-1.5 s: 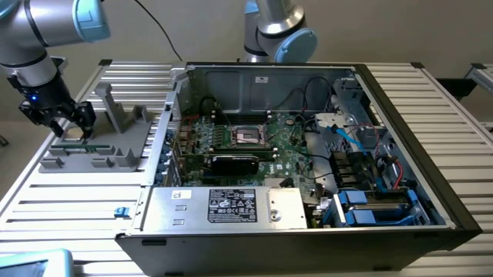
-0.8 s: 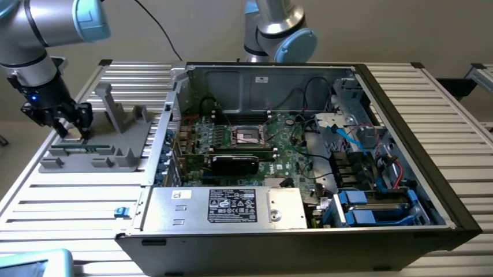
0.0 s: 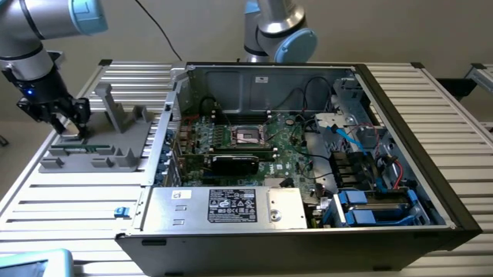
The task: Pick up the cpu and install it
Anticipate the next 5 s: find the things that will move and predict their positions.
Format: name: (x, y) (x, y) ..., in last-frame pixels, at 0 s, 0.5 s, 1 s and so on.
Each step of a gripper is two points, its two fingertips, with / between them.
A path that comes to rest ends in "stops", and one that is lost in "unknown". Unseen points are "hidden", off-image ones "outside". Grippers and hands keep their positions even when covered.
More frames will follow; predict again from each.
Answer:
square silver CPU: (72, 131) (68, 124) (65, 117) (61, 110) (59, 102) (58, 92) (59, 85) (63, 77) (68, 68) (73, 64) (78, 60)
gripper: (82, 132)/(63, 132) (79, 126)/(58, 125) (75, 119)/(54, 118) (72, 111)/(51, 111) (71, 104)/(49, 103) (71, 95)/(48, 95) (72, 87)/(48, 86) (76, 78)/(52, 77) (82, 70)/(57, 69) (87, 66)/(61, 64) (90, 62)/(64, 60)

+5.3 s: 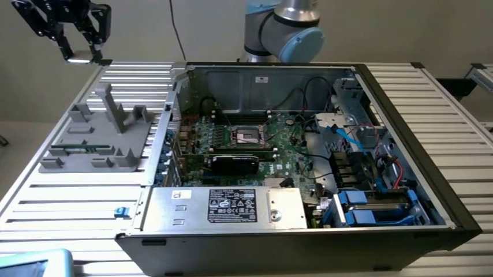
square silver CPU: (82, 57) (88, 57) (93, 57) (97, 57) (109, 57) (121, 57) (133, 57) (146, 57) (158, 57) (170, 57) (182, 57)
gripper: (95, 60)/(69, 58) (102, 60)/(76, 58) (107, 60)/(81, 58) (109, 60)/(83, 58) (121, 60)/(96, 58) (133, 60)/(108, 58) (145, 60)/(120, 58) (157, 60)/(132, 58) (169, 60)/(144, 58) (181, 60)/(156, 58) (192, 60)/(168, 58)

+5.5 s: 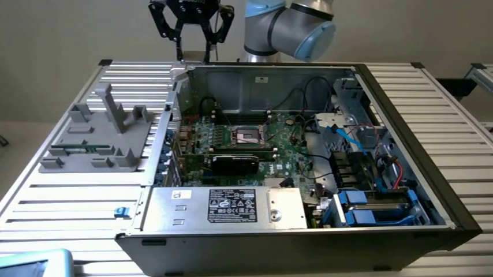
square silver CPU: (193, 57) (199, 59) (204, 62) (209, 65) (215, 69) (223, 73) (228, 77) (234, 81) (240, 85) (246, 88) (248, 91)
gripper: (204, 60)/(180, 58) (211, 62)/(188, 60) (216, 65)/(192, 63) (219, 68)/(196, 67) (225, 72)/(202, 71) (232, 75)/(209, 75) (240, 79)/(217, 78) (246, 83)/(224, 82) (251, 87)/(230, 86) (256, 90)/(234, 89) (257, 94)/(236, 93)

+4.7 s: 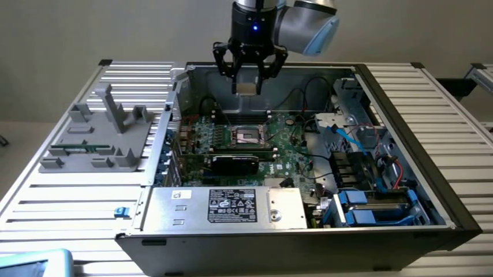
gripper: (256, 91)/(235, 91) (258, 95)/(237, 94) (261, 97)/(240, 96) stops

